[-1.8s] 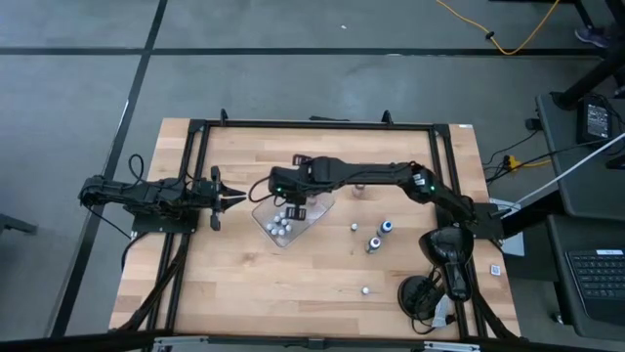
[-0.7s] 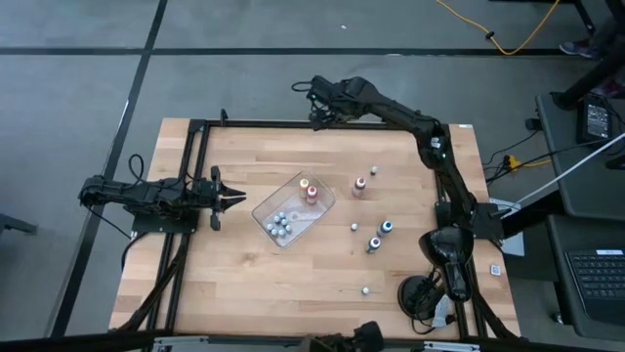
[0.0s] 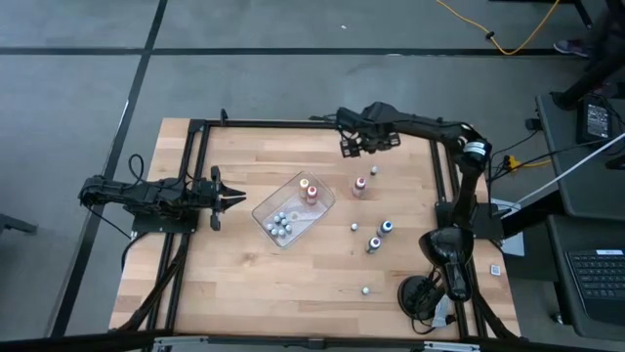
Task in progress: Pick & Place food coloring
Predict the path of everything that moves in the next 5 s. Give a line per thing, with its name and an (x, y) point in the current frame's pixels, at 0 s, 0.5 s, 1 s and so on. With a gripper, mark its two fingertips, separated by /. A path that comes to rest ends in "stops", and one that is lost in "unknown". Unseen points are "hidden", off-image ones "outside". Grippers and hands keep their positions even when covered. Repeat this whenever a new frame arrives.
robot's right gripper: (359, 153)/(377, 150) (363, 167)/(380, 165) (363, 170)/(380, 169) (365, 172)/(376, 171) (368, 172)/(373, 171) (362, 160)/(366, 159) (345, 145)/(348, 142) (318, 154)/(321, 151) (297, 189)/(298, 185) (292, 213)/(293, 209) (290, 218)/(289, 214)

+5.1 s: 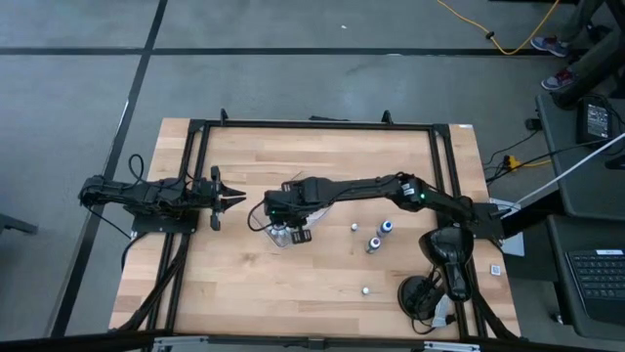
robot's right gripper: (291, 219)/(290, 215) (292, 220)/(291, 216) (293, 221)/(292, 217) (294, 226)/(292, 221) (294, 226)/(293, 221) (294, 226)/(292, 221) (293, 226)/(292, 220) (296, 225)/(293, 215) (300, 208)/(302, 193) (320, 202)/(331, 190) (336, 209)/(349, 199)

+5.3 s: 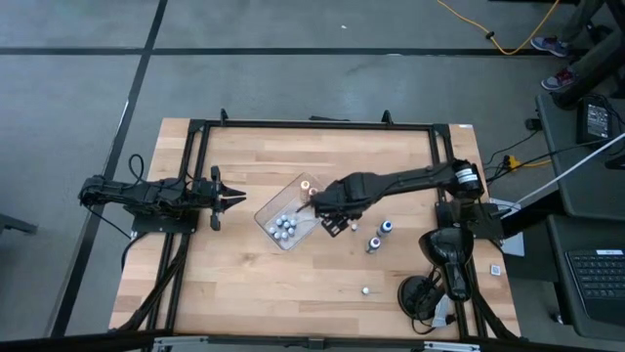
robot's right gripper: (342, 221)/(354, 210) (345, 231)/(357, 220) (346, 233)/(356, 223) (347, 233)/(355, 226) (349, 231)/(353, 228) (350, 226)/(352, 223) (335, 208)/(337, 206) (316, 210)/(317, 207) (305, 216)/(306, 213) (299, 221)/(300, 218) (299, 223)/(299, 220)

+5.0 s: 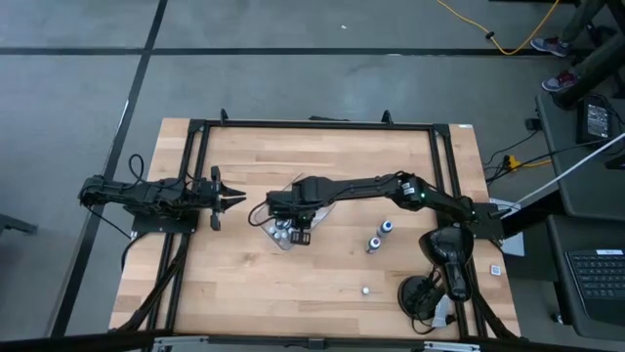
black barcode scanner on stand: (438, 271) (438, 271) (438, 271) (438, 271) (438, 271) (438, 271) (438, 271) (440, 279) (439, 286) (436, 284) (434, 277)
robot's right gripper: (299, 223)/(299, 220) (299, 223)/(299, 220) (301, 223)/(302, 219) (302, 225)/(302, 220) (302, 225)/(302, 220) (301, 217)/(302, 212) (313, 240)/(311, 223) (345, 284)/(337, 264) (361, 300)/(351, 280) (356, 289)/(347, 270) (350, 267)/(339, 249)

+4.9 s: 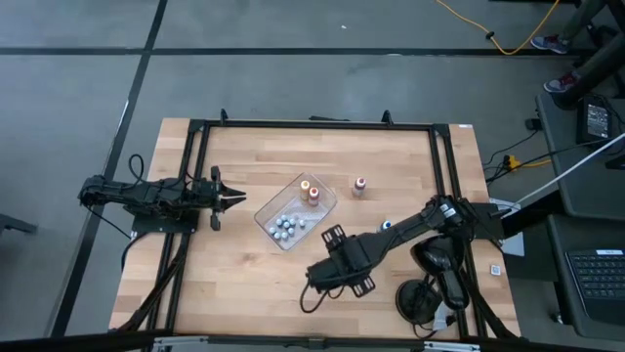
robot's right gripper: (350, 271)/(340, 252) (358, 250)/(347, 233) (355, 263)/(340, 249) (366, 265)/(347, 260) (369, 279)/(350, 276) (374, 288)/(355, 286) (372, 293)/(352, 292) (373, 290)/(355, 288) (372, 290)/(357, 289) (369, 290)/(362, 289) (366, 288)/(362, 287)

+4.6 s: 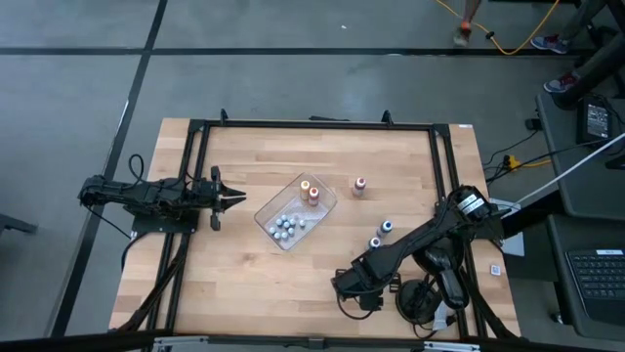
robot's right gripper: (368, 290)/(362, 290) (363, 287)/(359, 286) (347, 278)/(343, 276) (321, 238)/(319, 234) (299, 209)/(298, 205) (296, 210)/(296, 206) (296, 223)/(295, 219) stops

